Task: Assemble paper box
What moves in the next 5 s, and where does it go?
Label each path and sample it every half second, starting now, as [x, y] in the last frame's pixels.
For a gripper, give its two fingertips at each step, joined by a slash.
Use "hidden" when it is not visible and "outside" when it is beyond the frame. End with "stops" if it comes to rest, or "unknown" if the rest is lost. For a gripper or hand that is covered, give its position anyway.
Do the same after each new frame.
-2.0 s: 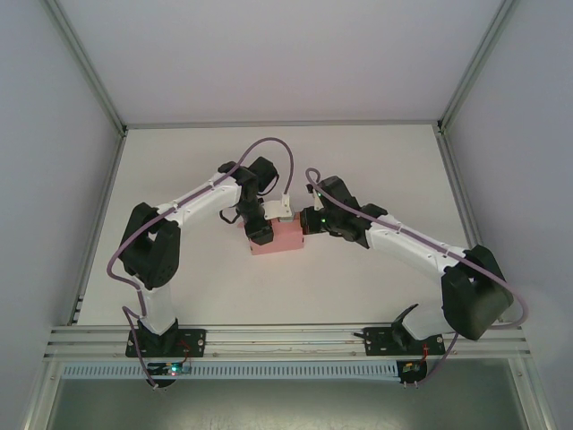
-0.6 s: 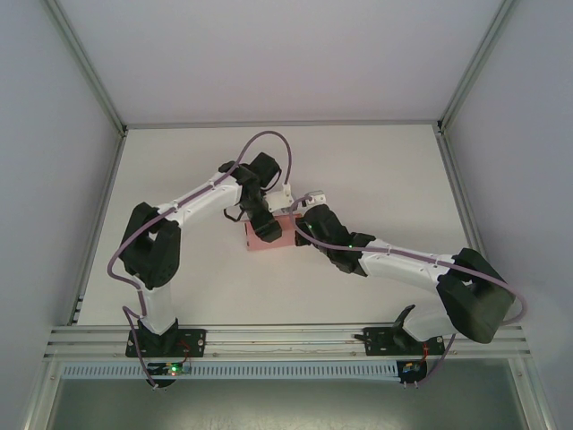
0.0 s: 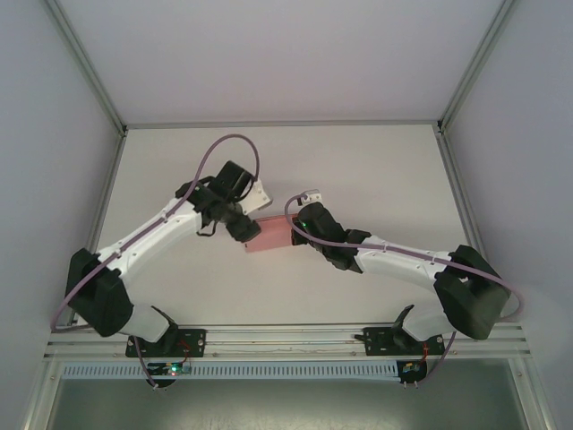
robot's left gripper: [240, 208]/[254, 229] [232, 218]/[240, 227] [240, 222]/[240, 222] [246, 218]/[246, 218] [248, 221]/[248, 221] [245, 218]/[245, 218] [244, 221]/[245, 221] [243, 229]/[243, 229] stops
robot's right gripper: [295, 218]/[295, 218] [293, 217]/[293, 217] [293, 218]/[293, 218] [296, 216]/[296, 216] [297, 216]/[297, 216] [294, 217]/[294, 217] [294, 218]/[294, 218] [289, 225]/[294, 223] [275, 225]/[303, 216] [278, 219]/[305, 217] [282, 229]/[302, 231]

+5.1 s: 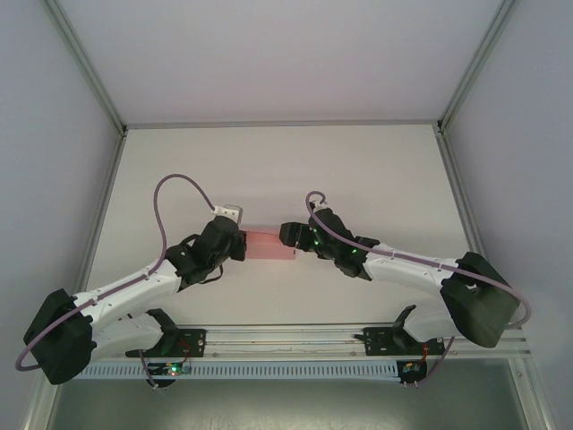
pink paper box: [269, 244] [269, 242] [269, 243] [268, 242] [268, 240] [270, 235] [271, 230] stops
robot's left gripper: [242, 233]/[244, 234] [234, 239]/[249, 242] [227, 228]/[259, 226] [228, 242]/[248, 233] [237, 242]/[250, 234] [243, 235]/[249, 231] [246, 232]/[250, 228] [246, 228]/[250, 226] [239, 229]/[254, 223] [228, 211]/[255, 204] [221, 206]/[250, 209]
robot's right gripper: [282, 229]/[300, 232] [285, 228]/[295, 231] [288, 228]/[295, 230] [289, 228]/[294, 230] [288, 227]/[293, 229] [290, 224]/[294, 225] [293, 219]/[295, 220] [293, 215]/[295, 215] [293, 216]/[300, 216] [283, 203]/[308, 197] [279, 236]/[282, 203]

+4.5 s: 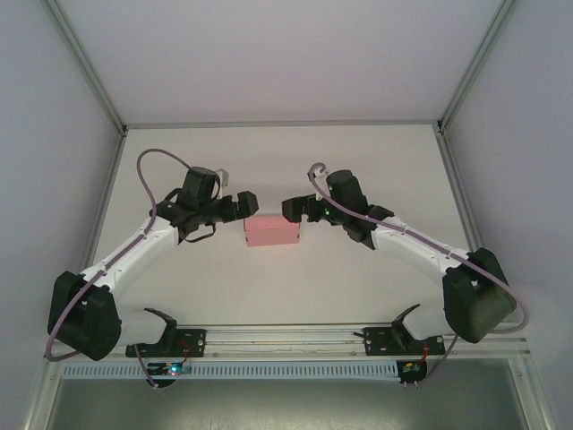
pink paper box: [272, 230] [272, 230] [272, 230] [274, 229] [276, 226] [282, 216] [286, 209] [289, 215] [292, 223] stops
robot's left gripper: [228, 211]/[255, 204] [221, 206]/[250, 209] [223, 209]/[251, 216] [218, 213]/[247, 219] [214, 216]/[243, 221] [210, 219]/[239, 224] [212, 221]/[241, 225] [213, 220]/[242, 224] [213, 221]/[242, 224] [201, 215]/[232, 217] [164, 207]/[198, 202]
robot's right gripper: [283, 203]/[308, 197] [279, 236]/[281, 203] [275, 243]/[271, 212] [272, 237]/[270, 225] [277, 235]/[275, 222] [289, 212]/[289, 199] [288, 212]/[288, 200] [290, 221]/[290, 205] [294, 245]/[293, 215] [299, 212]/[316, 181] [368, 182]/[401, 182]

